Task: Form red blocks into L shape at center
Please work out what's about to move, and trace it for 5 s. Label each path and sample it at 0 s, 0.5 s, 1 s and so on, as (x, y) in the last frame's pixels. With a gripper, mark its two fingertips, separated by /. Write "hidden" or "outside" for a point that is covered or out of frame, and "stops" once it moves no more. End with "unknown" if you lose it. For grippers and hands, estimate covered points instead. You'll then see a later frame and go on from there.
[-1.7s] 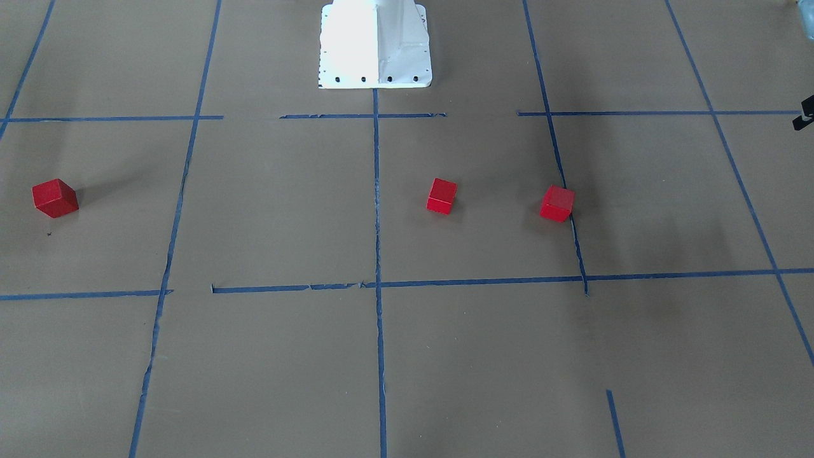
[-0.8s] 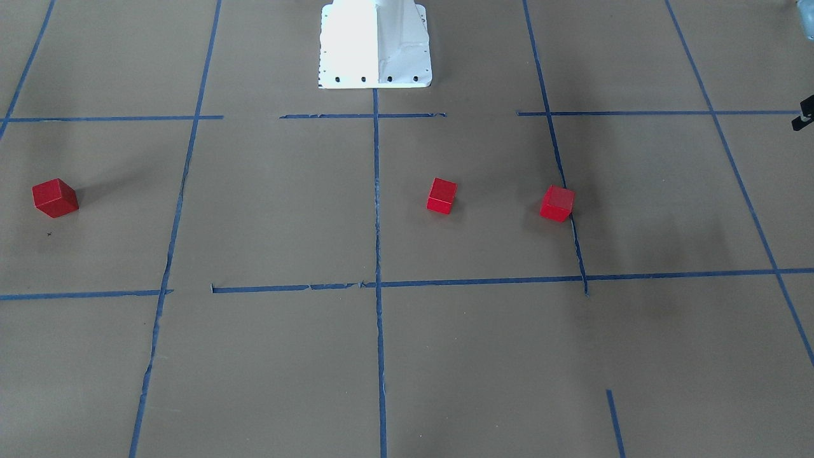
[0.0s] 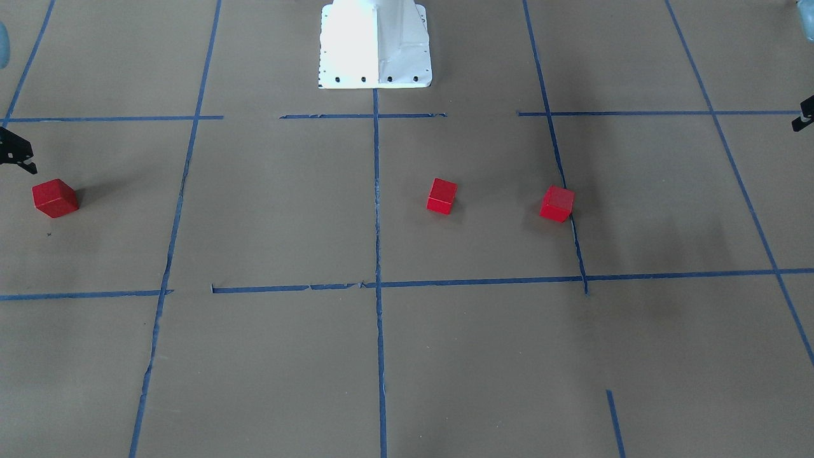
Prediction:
red cube: (55, 197) (55, 197) (55, 197) (55, 197) (53, 199) (97, 195) (163, 189) (250, 182) (339, 177) (354, 180) (369, 183)
robot's right gripper: (37, 173)/outside (56, 177)/(8, 194) (70, 180)/(24, 198) (78, 191)/(33, 209) (78, 193)/(38, 209) (81, 191)/(55, 202) (135, 180)/(106, 191) (272, 175)/(244, 181) (373, 172)/(347, 172) (397, 178)/(372, 178) (396, 179)/(368, 179)

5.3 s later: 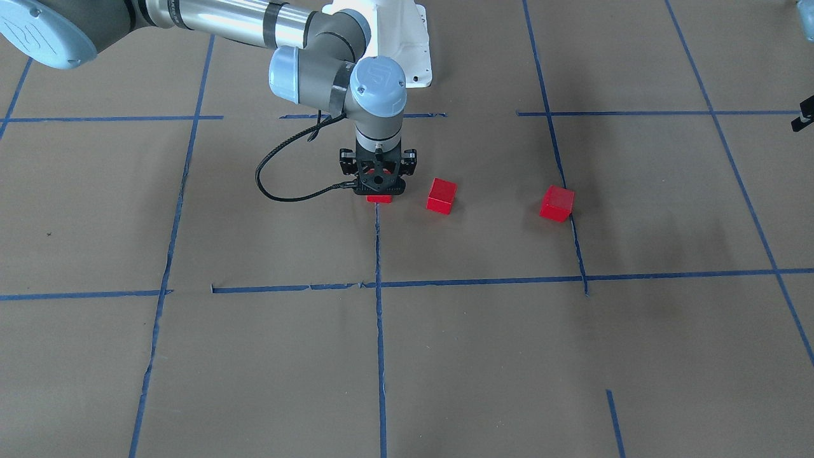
robot's left gripper: outside/(797, 126) outside/(796, 127) outside/(794, 128) outside/(800, 146) outside/(787, 162) (742, 182)/(692, 165) (591, 184)/(544, 171) (498, 190)/(453, 184) (469, 195)/(426, 190) (462, 200)/(420, 197) (456, 205)/(423, 202)
robot's right gripper: (398, 179)/(366, 179) (405, 177)/(360, 179) (340, 220)/(288, 225) (161, 272)/(101, 287) outside outside outside stops

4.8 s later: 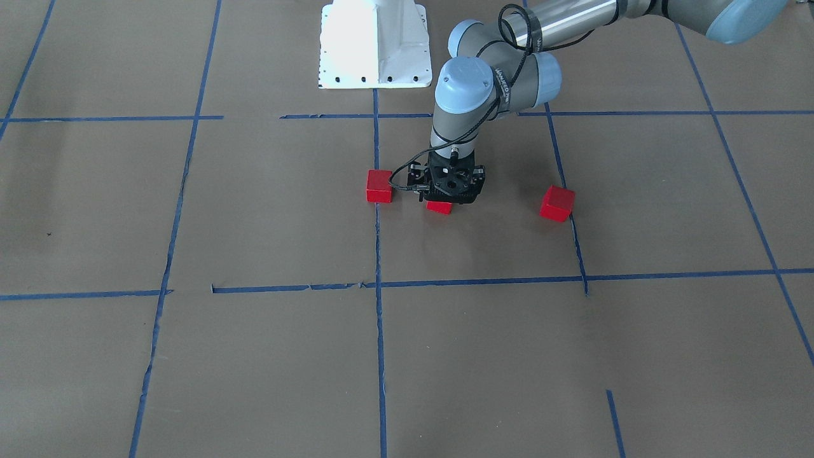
red cube: (441, 196) (427, 205) (412, 213) (401, 215) (391, 212) (381, 210) stops
robot's left gripper: (460, 203)/(421, 200) (451, 208)/(426, 207) (436, 220)/(410, 221) (399, 228)/(374, 229) (389, 220)/(364, 221) stops

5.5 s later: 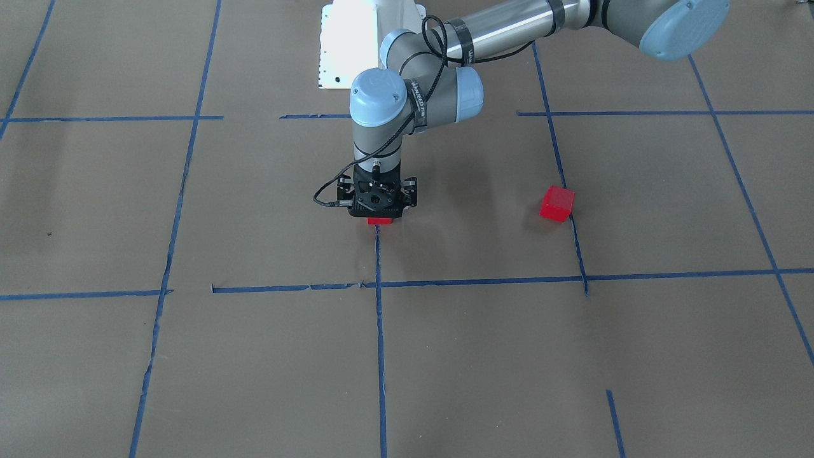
red cube: (557, 204) (557, 204) (557, 204) (557, 204) (557, 204) (557, 204) (557, 204) (557, 204) (553, 204) (547, 204) (531, 204)
robot's left gripper: (395, 217)/(360, 216) (402, 215)/(357, 211) (413, 216)/(366, 211) (497, 214)/(448, 207) (578, 209)/(531, 197) (602, 217)/(556, 204) (578, 210)/(535, 201) (578, 212)/(535, 203) (578, 215)/(538, 207) (564, 215)/(537, 209) (548, 214)/(522, 213)

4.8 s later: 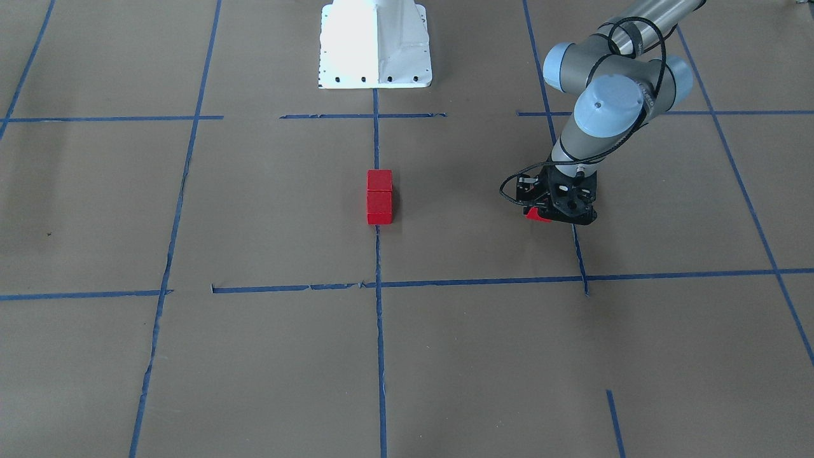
red cube: (543, 205) (506, 201) (469, 198) (437, 198) (418, 203) (404, 206) stops
robot's left gripper: (553, 216)/(528, 212) (532, 201)/(508, 210) (481, 181)/(475, 203) (440, 195)/(444, 218) (416, 200)/(421, 222) (407, 200)/(410, 223) (408, 201)/(411, 223) (409, 201)/(411, 223) (408, 196)/(411, 225) (413, 182)/(415, 221) (458, 166)/(449, 205)

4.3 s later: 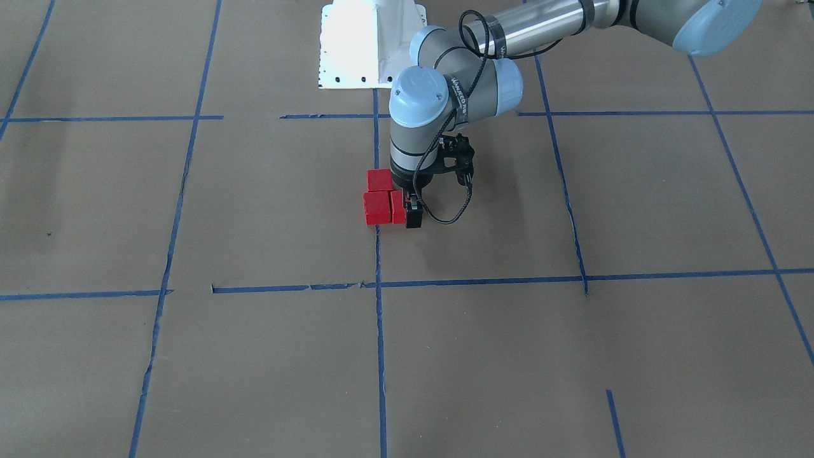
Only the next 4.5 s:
robot's left gripper: (408, 188)/(411, 226) (438, 166)/(434, 206) (509, 169)/(487, 203) (620, 162)/(578, 177) (760, 180)/(708, 179) outside outside stops

